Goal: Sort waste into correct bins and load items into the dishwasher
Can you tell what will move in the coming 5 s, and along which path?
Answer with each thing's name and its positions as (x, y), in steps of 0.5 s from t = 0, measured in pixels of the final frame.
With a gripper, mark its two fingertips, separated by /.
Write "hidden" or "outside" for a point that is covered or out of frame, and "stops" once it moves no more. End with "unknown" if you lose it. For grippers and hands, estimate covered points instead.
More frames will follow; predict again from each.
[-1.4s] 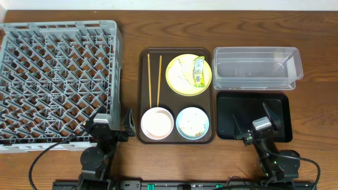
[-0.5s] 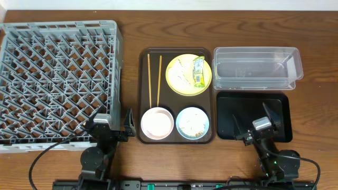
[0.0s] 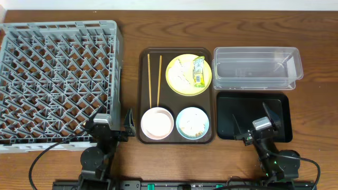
crumpled white napkin: (180, 73) (180, 73) (180, 73) (180, 73) (180, 73) (180, 73) (180, 73) (180, 73) hidden hidden (228, 73)
left gripper: (101, 107)/(130, 108) (103, 105)/(132, 108) (105, 103)/(134, 108) (107, 102)/(135, 108) (111, 93)/(137, 100) stops
right gripper: (233, 115)/(264, 103) (229, 119)/(258, 104) (226, 123)/(252, 105) (222, 128)/(247, 106) (230, 125)/(238, 107) (211, 118)/(209, 106) (187, 102)/(184, 87) (178, 84)/(176, 72) (181, 78)/(180, 72) (218, 67)/(218, 63) (206, 69)/(204, 59)

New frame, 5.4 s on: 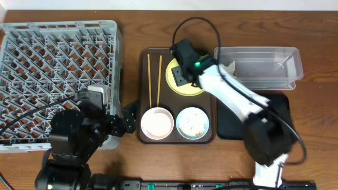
yellow-green snack wrapper: hidden (199, 72) (216, 72) (236, 72) (236, 72) (236, 72) (236, 72) hidden hidden hidden hidden
white cup: (157, 123) (157, 123) (157, 123) (157, 123) (157, 123) (157, 123) (158, 123) (160, 105) (163, 86) (159, 85) (152, 89)
left gripper: (113, 93)/(139, 100) (113, 93)/(139, 100) (113, 93)/(139, 100) (113, 93)/(139, 100) (113, 93)/(139, 100) (113, 93)/(139, 100) (114, 95)/(139, 103) (129, 90)/(143, 95) (145, 84)/(147, 87) (151, 87)/(150, 89) (154, 93)/(152, 93)
right gripper: (179, 83)/(175, 71) (189, 79)/(194, 72) (211, 75)/(218, 70) (230, 72)/(234, 64) (188, 94)/(187, 81) (169, 113)/(171, 105) (165, 119)/(170, 116) (170, 101)/(174, 100) (175, 81)/(177, 82) (171, 80)/(173, 80) (165, 85)/(166, 82)

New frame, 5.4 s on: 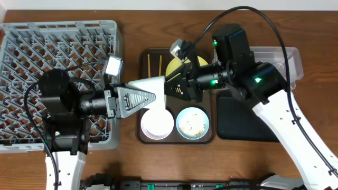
white cup: (147, 93) (138, 83) (128, 73) (119, 82) hidden (97, 127) (98, 130) stops
left gripper: (156, 97)/(154, 97) (146, 84)/(144, 86) (136, 71)/(134, 75) (113, 92)/(115, 100) (90, 115)/(101, 126) (88, 123)/(106, 122) (83, 124)/(108, 115) (78, 112)/(102, 109) (74, 103)/(98, 107) stops
right gripper: (160, 89)/(161, 83) (171, 85)/(173, 82) (183, 80)/(185, 81) (186, 80)/(188, 82) (186, 82)/(188, 83) (186, 83)/(189, 84) (186, 85)/(188, 86) (183, 96)/(187, 95) (177, 114)/(183, 110) (172, 120)/(179, 117) (169, 122)/(176, 119)

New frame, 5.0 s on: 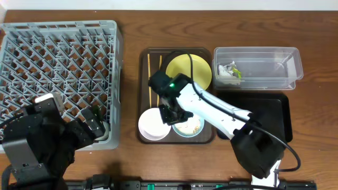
light blue bowl: (188, 121) (188, 121) (186, 118) (189, 117) (196, 114) (198, 113) (199, 112) (199, 112) (200, 111) (207, 110) (222, 111)
rice and food scraps: (188, 122) (188, 122) (186, 119) (189, 118) (196, 115) (198, 114) (199, 113) (199, 113) (200, 112) (208, 113) (226, 117)
right gripper: (169, 122)/(176, 119) (171, 112)/(178, 109) (173, 117)/(179, 115) (184, 117)/(189, 113) (180, 116)/(187, 112) (171, 119)/(180, 116) (172, 120)/(182, 116) (177, 116)/(186, 113) (181, 116)/(187, 113) (192, 114)/(197, 112) (215, 110)/(218, 111)

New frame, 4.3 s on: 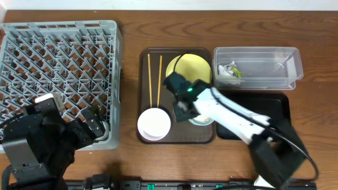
light blue bowl: (201, 110) (216, 110) (230, 111) (235, 109) (235, 110) (236, 110) (228, 114) (209, 114) (196, 117) (195, 114) (194, 113)
rice and food scraps: (201, 111) (218, 115) (236, 120) (241, 126) stops
left gripper: (74, 103)/(98, 107) (74, 103)/(98, 107) (74, 103)/(98, 107) (74, 103)/(98, 107) (74, 103)/(98, 107) (74, 103)/(98, 107) (74, 103)/(98, 107) (74, 103)/(98, 107) (74, 103)/(98, 107) (97, 84)/(120, 92) (119, 76)/(138, 82)
right gripper: (183, 116)/(188, 113) (206, 112)/(209, 111) (229, 108)/(231, 110) (236, 107)/(238, 109) (236, 107)/(238, 109) (237, 108)/(238, 110) (226, 112)/(228, 114) (197, 120)/(201, 119) (181, 123)/(187, 120) (207, 107)/(209, 97) (217, 100)/(217, 88)

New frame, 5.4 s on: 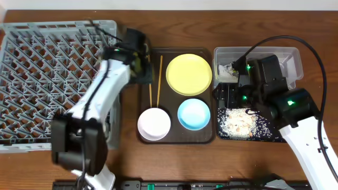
wooden chopstick: (149, 81) (149, 81) (149, 81) (143, 79) (116, 69) (114, 70) (111, 72) stops
wooden chopstick: (160, 82) (160, 82) (160, 82) (160, 82) (160, 82) (160, 82) (160, 82) (158, 83) (145, 82) (108, 78) (107, 83)
left gripper: (135, 75)/(151, 77) (141, 74)/(154, 75) (146, 78)/(154, 78) (142, 77)/(145, 77) (118, 68)/(121, 68) (130, 73)/(136, 74) (142, 79)/(151, 79) (152, 83)/(161, 84) (143, 82)/(147, 83) (108, 72)/(114, 74) (117, 70)/(128, 77)

